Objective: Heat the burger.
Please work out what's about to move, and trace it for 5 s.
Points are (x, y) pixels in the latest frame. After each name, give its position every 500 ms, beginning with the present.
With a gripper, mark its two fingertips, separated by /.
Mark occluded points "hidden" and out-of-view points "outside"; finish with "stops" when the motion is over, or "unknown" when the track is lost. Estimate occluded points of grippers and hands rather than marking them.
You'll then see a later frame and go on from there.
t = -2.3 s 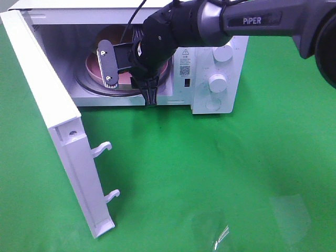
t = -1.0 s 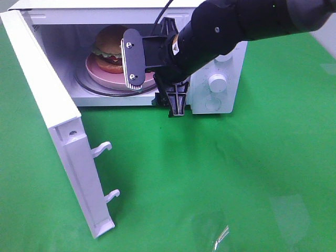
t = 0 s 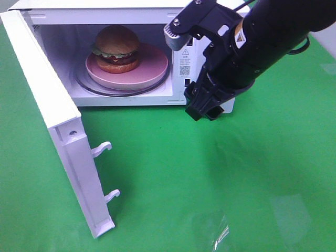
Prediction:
right gripper: (189, 96)/(214, 113) (226, 110)/(256, 135) (264, 124)/(297, 156) (306, 130)/(322, 149) outside outside outside outside outside outside outside

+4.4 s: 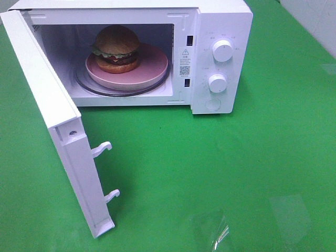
white microwave door: (52, 115) (52, 115) (52, 115) (52, 115) (52, 115) (52, 115) (52, 115) (52, 115) (66, 109) (90, 96) (106, 75)
left gripper: outside outside outside outside outside outside outside (5, 79)/(9, 86) (22, 78)/(25, 85) (52, 76)/(55, 82) (77, 74)/(80, 81)

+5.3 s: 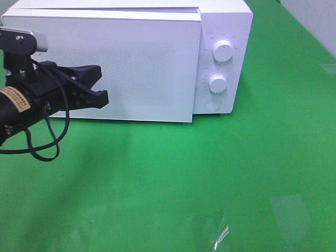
left gripper: (98, 68)/(101, 75) (121, 52)/(124, 58) (144, 43)/(148, 49) (158, 40)/(161, 47) (154, 36)/(158, 43) (159, 81)/(175, 92) (126, 132)/(132, 153) (82, 150)/(84, 170) (46, 152)/(52, 163) outside outside

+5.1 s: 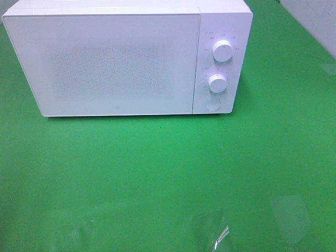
right gripper: outside outside outside outside outside outside outside outside outside (331, 56)/(335, 64) (301, 64)/(332, 72)

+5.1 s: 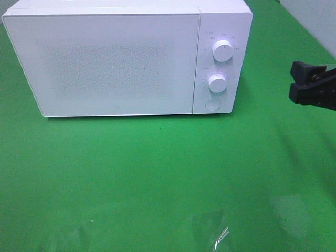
right gripper: (295, 66)/(332, 74) (254, 83)/(295, 89) (224, 95)/(265, 100) (206, 97)/(247, 100) (201, 87)/(240, 90) (197, 82)/(235, 84) (195, 85)/(234, 86) (200, 84)/(232, 85) (206, 82)/(227, 83) (207, 81)/(227, 85) (212, 76)/(224, 90)

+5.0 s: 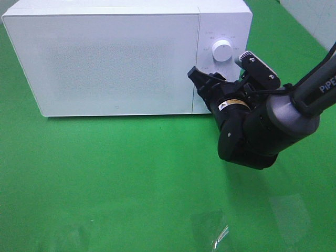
right gripper: (212, 76)/(224, 90) (216, 74)/(219, 93) (217, 74)/(218, 93) (218, 74)/(217, 93) (216, 73)/(216, 94) (208, 71)/(214, 100) (196, 86)/(213, 108) (207, 102)/(215, 138) (254, 117)/(269, 165) (317, 140)/(328, 189) outside

